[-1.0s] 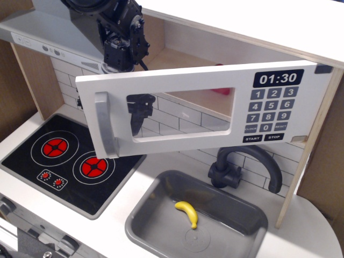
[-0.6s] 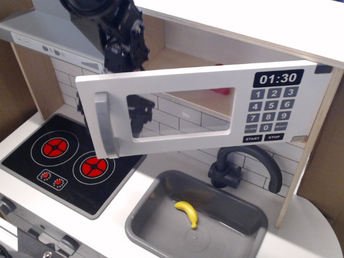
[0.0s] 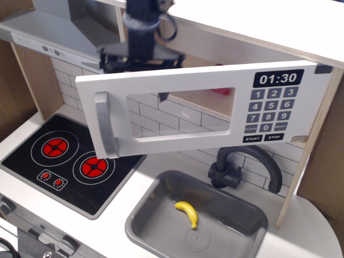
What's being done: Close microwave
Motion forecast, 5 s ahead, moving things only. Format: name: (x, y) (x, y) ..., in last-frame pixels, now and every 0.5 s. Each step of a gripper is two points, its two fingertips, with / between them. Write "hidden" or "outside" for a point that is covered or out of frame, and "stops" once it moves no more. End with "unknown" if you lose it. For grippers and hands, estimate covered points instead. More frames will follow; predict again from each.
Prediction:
white microwave door: (204, 109) (204, 109) (204, 109) (204, 109) (204, 109) (205, 107) (206, 98) (212, 86) (216, 78) (218, 75) (219, 73)
black robot gripper: (119, 99)/(162, 102) (128, 65)/(178, 68) (134, 67)/(191, 69) (160, 116)/(216, 120) (183, 159)/(238, 163) (166, 158)/(216, 161) (140, 144)/(184, 145) (144, 120)/(185, 121) (146, 112)/(186, 112) (152, 105)/(191, 104) (159, 101)/(196, 101)

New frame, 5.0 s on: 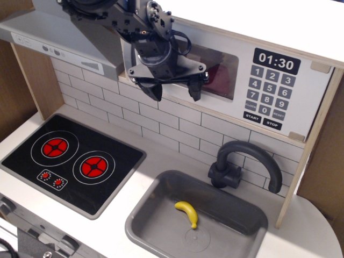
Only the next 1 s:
black robot gripper: (159, 101)/(196, 101) (151, 104)/(190, 104) (121, 127)/(164, 130)

